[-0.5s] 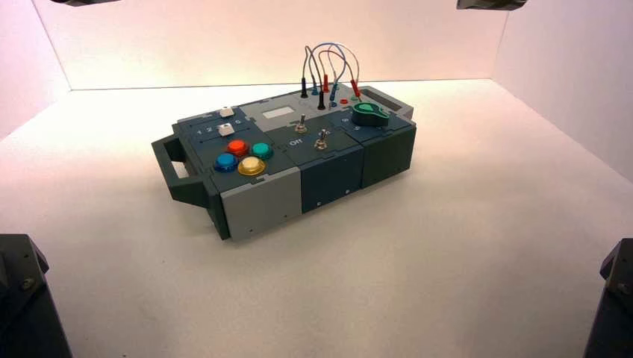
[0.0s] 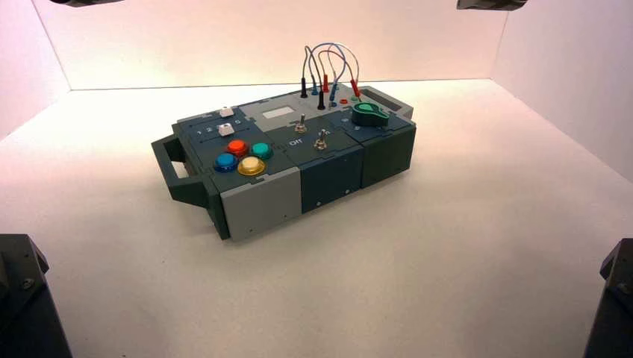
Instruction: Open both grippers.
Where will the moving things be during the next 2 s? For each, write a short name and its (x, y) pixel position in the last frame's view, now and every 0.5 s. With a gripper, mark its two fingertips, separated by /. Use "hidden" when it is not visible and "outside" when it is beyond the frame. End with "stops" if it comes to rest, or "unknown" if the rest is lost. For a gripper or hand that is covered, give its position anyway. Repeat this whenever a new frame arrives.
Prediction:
left gripper: (121, 0)/(123, 0) (119, 0)/(121, 0) (110, 0)/(122, 0) (100, 0)/(124, 0) (95, 0)/(125, 0)
right gripper: (458, 6)/(459, 6) (458, 5)/(459, 5) (451, 5)/(470, 6) (443, 5)/(481, 8) (439, 5)/(488, 9)

